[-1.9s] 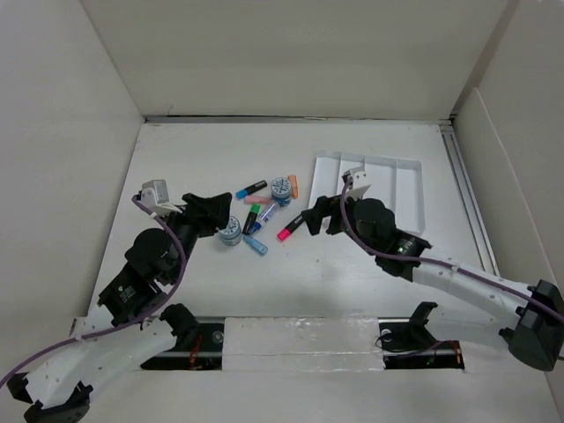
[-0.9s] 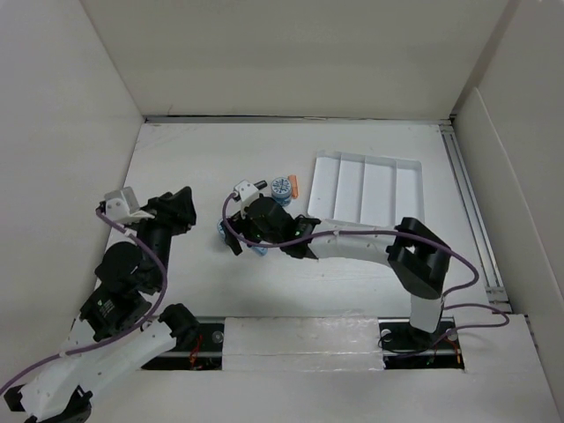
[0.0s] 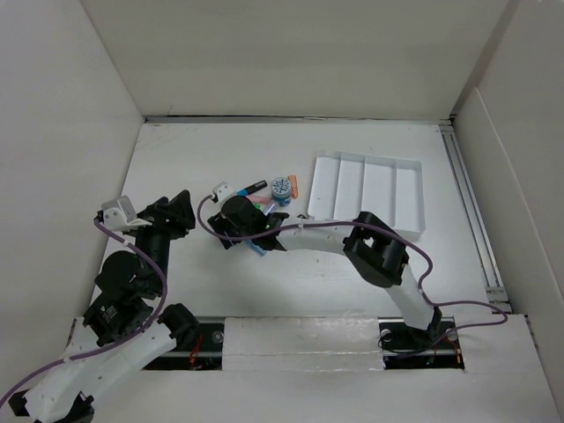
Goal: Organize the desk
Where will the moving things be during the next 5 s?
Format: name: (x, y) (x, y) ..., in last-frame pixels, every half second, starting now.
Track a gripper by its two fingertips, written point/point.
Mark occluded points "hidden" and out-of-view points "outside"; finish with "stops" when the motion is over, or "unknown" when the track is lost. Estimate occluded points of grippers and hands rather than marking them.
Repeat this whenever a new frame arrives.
blue jar with patterned lid: hidden (300, 142) (334, 162) (357, 161) (390, 166) (408, 173) stops
blue jar with patterned lid: (281, 191) (281, 191) (281, 191) (281, 191) (281, 191) (281, 191) (281, 191) (281, 191) (282, 192) (297, 187) (356, 177)
robot's right gripper: (220, 233)/(236, 220) (292, 141)/(314, 139) (328, 154)/(349, 157) (350, 152)/(370, 157) (410, 152)/(426, 165) (408, 160)/(427, 176) (376, 143)/(382, 146) (270, 181)/(297, 177) (272, 182)/(292, 179) (272, 186)/(292, 182) (368, 156)/(386, 165)

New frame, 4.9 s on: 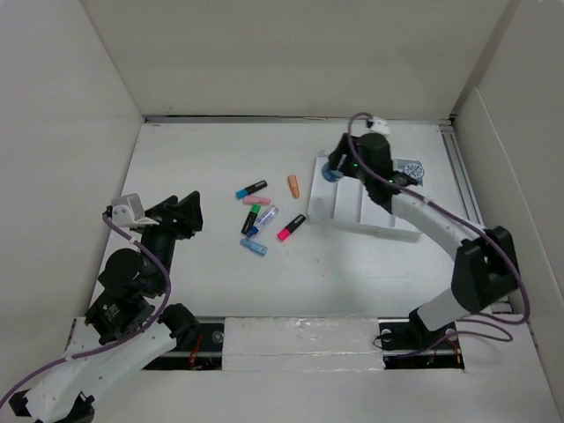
blue jar with patterned lid: (334, 169) (417, 197) (409, 208) hidden (409, 208) (409, 208) hidden hidden (409, 208) stops
robot's right gripper: (332, 154)/(352, 160) (422, 181)/(436, 197) (413, 181)/(430, 200) (357, 175)/(357, 175) (273, 216)/(293, 211) (275, 200)/(278, 199) (288, 180)/(301, 180) (288, 187)/(298, 186) (254, 219)/(277, 214) (256, 214)/(276, 212) (264, 214)/(274, 214)

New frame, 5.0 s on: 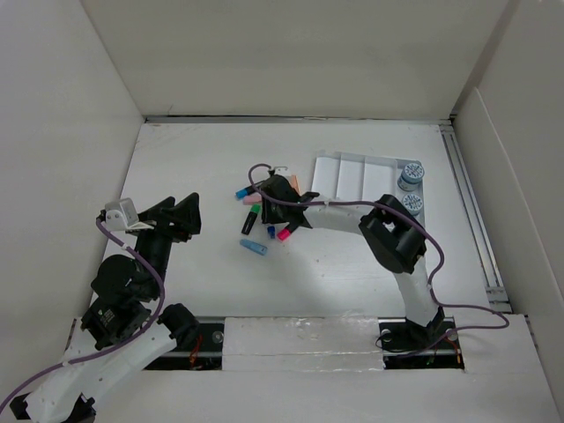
clear bottle with blue cap: (270, 219) (305, 172) (314, 179) (318, 188) (318, 188) (318, 188) (318, 188) (318, 188) hidden (318, 188) (318, 188)
small orange tube: (293, 186) (293, 186) (293, 186) (293, 186) (293, 186) hidden (339, 152) (359, 173) (382, 187) (389, 185) (389, 185)
robot's right gripper: (264, 214)/(274, 214) (294, 171)/(303, 173) (326, 172)/(335, 177) (311, 172)/(312, 172) (287, 181)/(304, 181) (294, 186)/(300, 186) (302, 172)/(309, 173) (366, 175)/(371, 178) (348, 171)/(357, 174) (258, 199)/(275, 195) (259, 200)/(271, 197)

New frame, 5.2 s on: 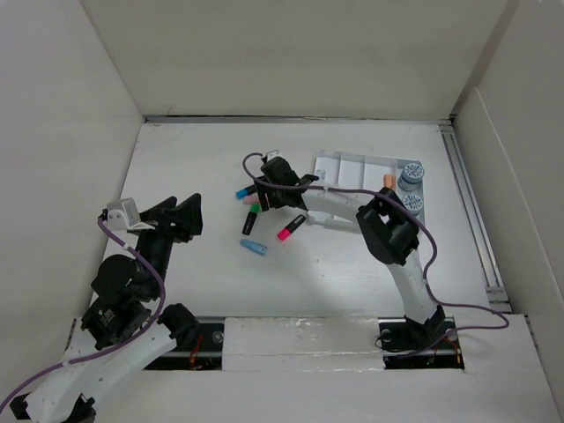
small pale pink tube: (257, 200) (256, 199) (250, 199) (246, 200) (246, 200) (246, 200) (236, 202) (235, 201) (238, 205) (254, 209) (326, 161)
black highlighter with green cap: (251, 219) (251, 219) (251, 220) (243, 223) (243, 223) (243, 223) (243, 224) stops
robot's right gripper: (264, 202)/(283, 196) (258, 201)/(276, 193) (252, 203)/(264, 197) (252, 210)/(269, 200) (246, 201)/(263, 190) (238, 205)/(254, 191) (244, 212)/(251, 205) (234, 210)/(249, 197) (235, 209)/(239, 205) (246, 215)/(251, 211) (334, 170)/(340, 171)

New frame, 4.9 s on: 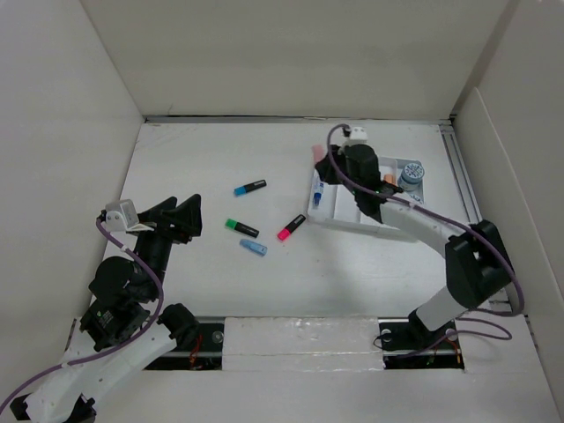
small pale pink tube: (319, 158) (371, 186) hidden (382, 195) (382, 195) (382, 195) hidden hidden (382, 195) stops
small light blue tube: (254, 247) (254, 247) (254, 247) (254, 247) hidden (262, 241) hidden hidden (379, 202) stops
robot's right gripper: (316, 164)/(322, 164) (375, 187)/(383, 191) (320, 192)/(320, 192) (256, 253)/(272, 239) (254, 247)/(264, 238) (259, 250)/(265, 244) (340, 190)/(348, 192) (375, 187)/(393, 196) (318, 210)/(319, 210) (277, 228)/(302, 224) (279, 225)/(287, 223)

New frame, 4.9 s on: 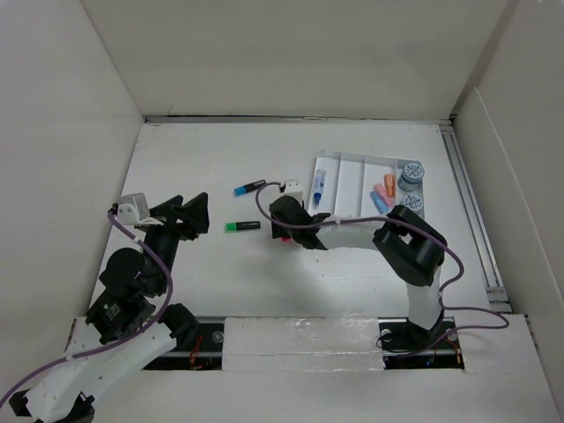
black highlighter with pink cap: (288, 226) (293, 222) (340, 195) (346, 195) (344, 198) stops
black highlighter with green cap: (243, 226) (243, 226) (243, 226) (243, 226) (243, 226) (243, 226) (248, 232) (306, 202) (346, 189) (351, 195) (351, 195)
robot's right gripper: (276, 225)/(290, 223) (287, 218)/(295, 216) (348, 180)/(356, 183) (324, 187)/(325, 187) (239, 234)/(260, 219) (238, 234)/(259, 217) (244, 233)/(250, 228) (296, 190)/(303, 189) (341, 184)/(358, 192) (293, 185)/(297, 186) (237, 197)/(261, 195)

